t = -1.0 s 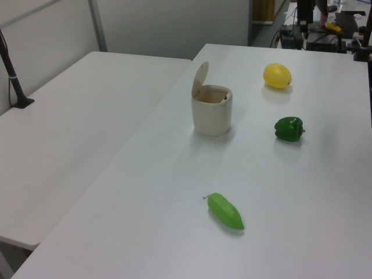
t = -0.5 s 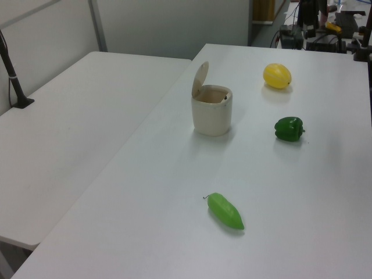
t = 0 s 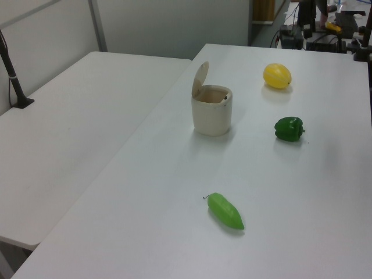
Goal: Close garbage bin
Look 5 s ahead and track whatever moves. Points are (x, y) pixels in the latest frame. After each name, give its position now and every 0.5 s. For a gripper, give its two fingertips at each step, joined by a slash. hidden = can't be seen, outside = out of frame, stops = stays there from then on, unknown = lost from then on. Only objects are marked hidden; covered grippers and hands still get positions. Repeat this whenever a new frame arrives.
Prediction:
cream garbage bin lid: (200, 79) (200, 79) (200, 79) (200, 79) (200, 79) (200, 79) (200, 79) (206, 86) (210, 92) (212, 95) (213, 94)
gripper: (313, 32)/(309, 38) (309, 34)/(306, 38) (279, 41)/(279, 41) (244, 45)/(244, 45) (219, 41)/(219, 41) (196, 55)/(196, 55) (195, 67)/(195, 67) (212, 75)/(212, 75) (222, 94)/(222, 94) (222, 96)/(222, 96) (244, 82)/(244, 82)

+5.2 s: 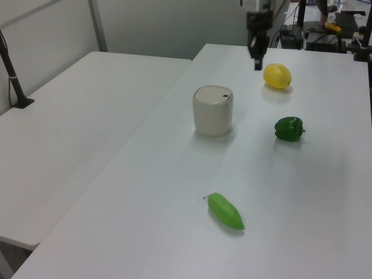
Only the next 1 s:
gripper: (259, 70)/(258, 70) (284, 42)/(278, 47) (307, 31)/(299, 38)

